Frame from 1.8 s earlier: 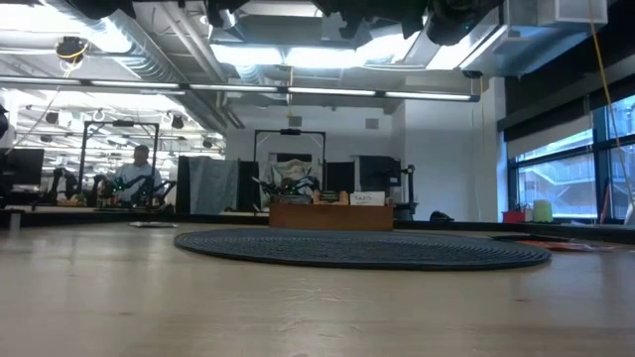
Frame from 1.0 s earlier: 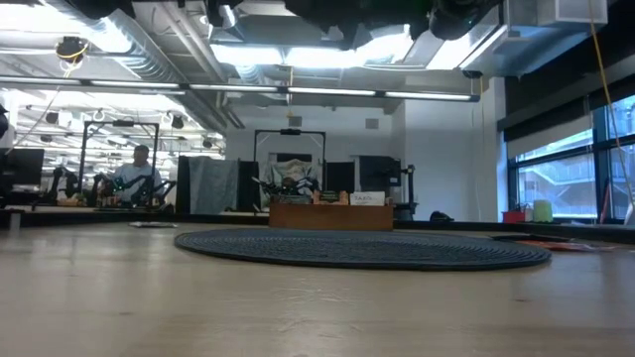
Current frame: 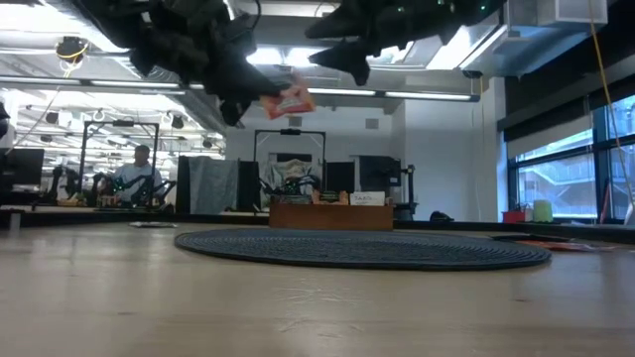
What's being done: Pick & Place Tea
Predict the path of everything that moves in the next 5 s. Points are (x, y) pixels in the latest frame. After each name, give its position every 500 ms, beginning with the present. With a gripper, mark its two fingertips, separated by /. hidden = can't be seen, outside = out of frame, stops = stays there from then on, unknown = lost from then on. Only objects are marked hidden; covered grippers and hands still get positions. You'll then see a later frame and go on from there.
orange tea packet: (288, 96) (306, 97) (307, 96) (309, 98) (318, 123) (322, 150) (325, 176) (327, 197) stops
robot's left gripper: (279, 94)/(279, 94) (297, 93)/(297, 92) (298, 91)/(298, 91) (298, 94)/(298, 92) (274, 56)/(273, 49) (269, 61)/(269, 55) (269, 62)/(269, 55) (269, 62)/(269, 56) (270, 62)/(269, 55) (271, 68)/(271, 61) (276, 87)/(276, 81)
robot's right gripper: (307, 37)/(309, 61) (311, 61)/(312, 78) (313, 69)/(314, 75) (316, 83)/(316, 84) (329, 97)/(329, 97) (330, 163)/(330, 163) (330, 184)/(330, 184) (332, 184)/(333, 184) (335, 173)/(341, 174) (336, 154)/(340, 156) (328, 162)/(332, 164)

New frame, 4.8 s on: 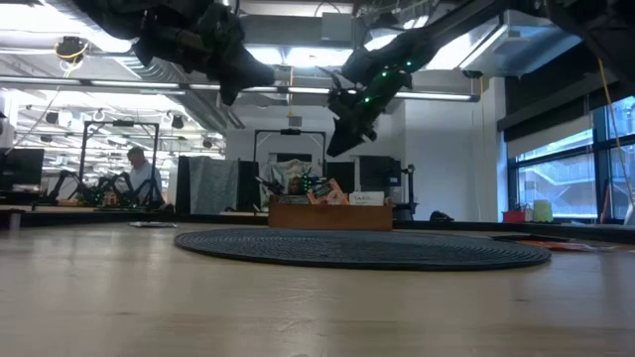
orange tea packet: (327, 196) (327, 197) (327, 197) (326, 187) (325, 162) (328, 187) (328, 199) (328, 204) stops
robot's right gripper: (329, 155)/(333, 157) (327, 174)/(330, 176) (327, 185)/(330, 186) (331, 168)/(331, 168) (333, 146)/(333, 146) (336, 177)/(336, 177) (334, 187)/(334, 187) (334, 192)/(334, 192) (337, 195)/(342, 195) (373, 147)/(382, 155) (491, 177)/(510, 187)

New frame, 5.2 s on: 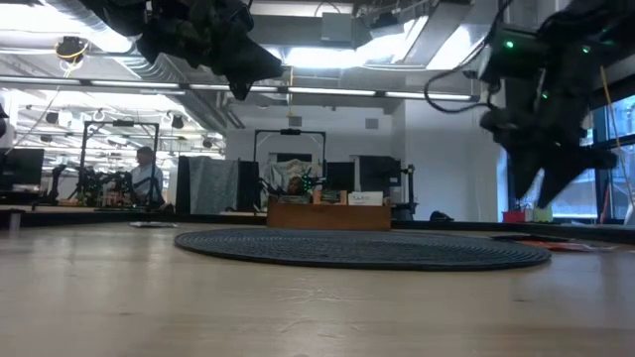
black tea packet: (530, 238) (530, 237) (526, 237) (524, 236) (518, 236) (508, 236) (491, 237) (481, 238) (484, 237) (486, 237) (490, 228)
red tea packet: (566, 246) (561, 245) (555, 244) (556, 242) (552, 241) (544, 240) (534, 241) (530, 241) (535, 242) stops
robot's left gripper: (283, 72)/(281, 64) (283, 72)/(281, 64) (286, 74)/(285, 67) (290, 73)/(289, 67) (356, 126)/(357, 120) (408, 152)/(411, 148) (459, 212)/(465, 208) (450, 228)/(458, 225) (444, 244)/(451, 242) stops
robot's right gripper: (519, 200)/(540, 207) (540, 237)/(565, 244) (550, 250)/(570, 252) (554, 250)/(557, 251) (549, 250)/(549, 250) (527, 245)/(527, 245) (510, 240)/(510, 240) (503, 236)/(504, 236) (487, 226)/(502, 235) (495, 227)/(521, 243) (472, 212)/(498, 233)

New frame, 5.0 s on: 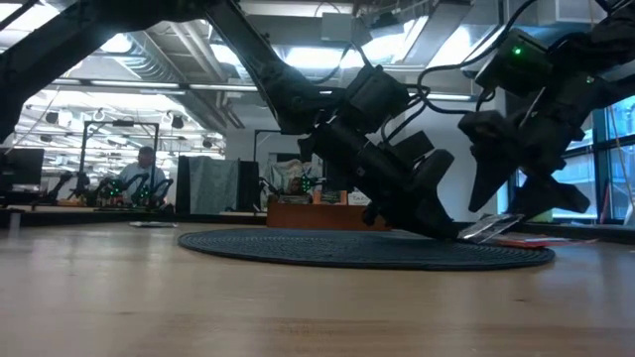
black tea packet: (490, 228) (488, 224) (464, 197) (422, 106) (391, 47) (375, 39) (376, 36) (371, 38) (366, 40) (354, 51) (330, 78)
red tea packet: (539, 242) (539, 242) (526, 242) stops
round dark woven placemat: (366, 248) (366, 248) (350, 249) stops
robot's left gripper: (442, 247)/(450, 245) (442, 247)/(450, 245) (429, 163)/(435, 158) (369, 48)/(370, 39) (368, 15)/(368, 3) (359, 33)/(361, 22) (362, 24)/(364, 11) (362, 24)/(364, 12) (363, 22)/(365, 11) (364, 18)/(364, 18) (323, 33)/(323, 33)
robot's right gripper: (472, 212)/(498, 233) (481, 219)/(489, 226) (470, 193)/(471, 194) (426, 66)/(426, 66) (386, 51)/(386, 52) (382, 38)/(382, 39) (385, 33)/(384, 34) (382, 45)/(382, 46) (371, 35)/(371, 36) (371, 34)/(370, 37) (405, 37)/(407, 45)

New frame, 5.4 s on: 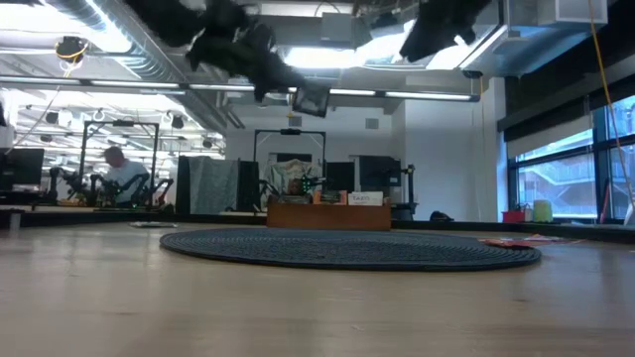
black tea packet: (312, 99) (302, 150) (293, 200) (293, 203) stops
robot's left gripper: (307, 81)/(307, 81) (295, 148)/(295, 148) (290, 182)/(290, 182) (290, 185)/(290, 185) (287, 184)/(288, 183) (288, 156)/(290, 151) (346, 111)/(348, 104) (400, 108)/(404, 97) (468, 168)/(475, 157) (476, 212)/(485, 202) (477, 212)/(488, 204)
robot's right gripper: (402, 58)/(410, 63) (390, 71)/(401, 75) (389, 69)/(400, 74) (389, 69)/(399, 74) (391, 72)/(401, 76) (399, 85)/(410, 90) (420, 95)/(431, 108) (493, 96)/(504, 112) (547, 184)/(563, 200) (539, 195)/(557, 209) (549, 215)/(570, 227)

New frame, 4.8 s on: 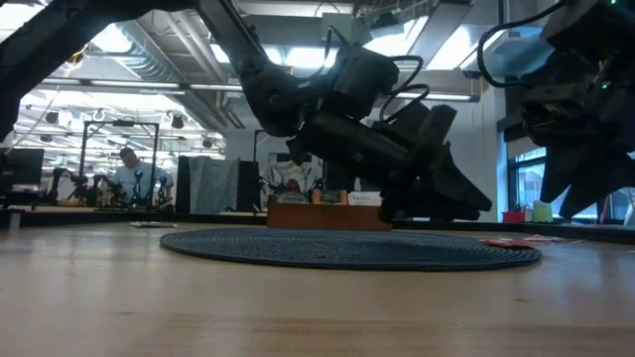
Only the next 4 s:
red tea packet: (526, 242) (526, 242) (521, 242) (506, 242) (496, 241) (494, 239) (493, 229) (485, 205) (439, 122)
robot's left gripper: (479, 211)/(489, 203) (477, 214)/(487, 206) (477, 215)/(487, 207) (470, 223)/(481, 216) (460, 236)/(470, 230) (457, 237)/(467, 232) (455, 237)/(465, 230) (464, 194)/(472, 183) (420, 71)/(420, 57)
robot's right gripper: (544, 201)/(563, 215) (548, 232)/(572, 243) (538, 236)/(562, 248) (517, 230)/(541, 245) (505, 235)/(528, 251) (509, 230)/(522, 240) (514, 230)/(515, 230) (523, 207)/(523, 207) (461, 109)/(461, 109)

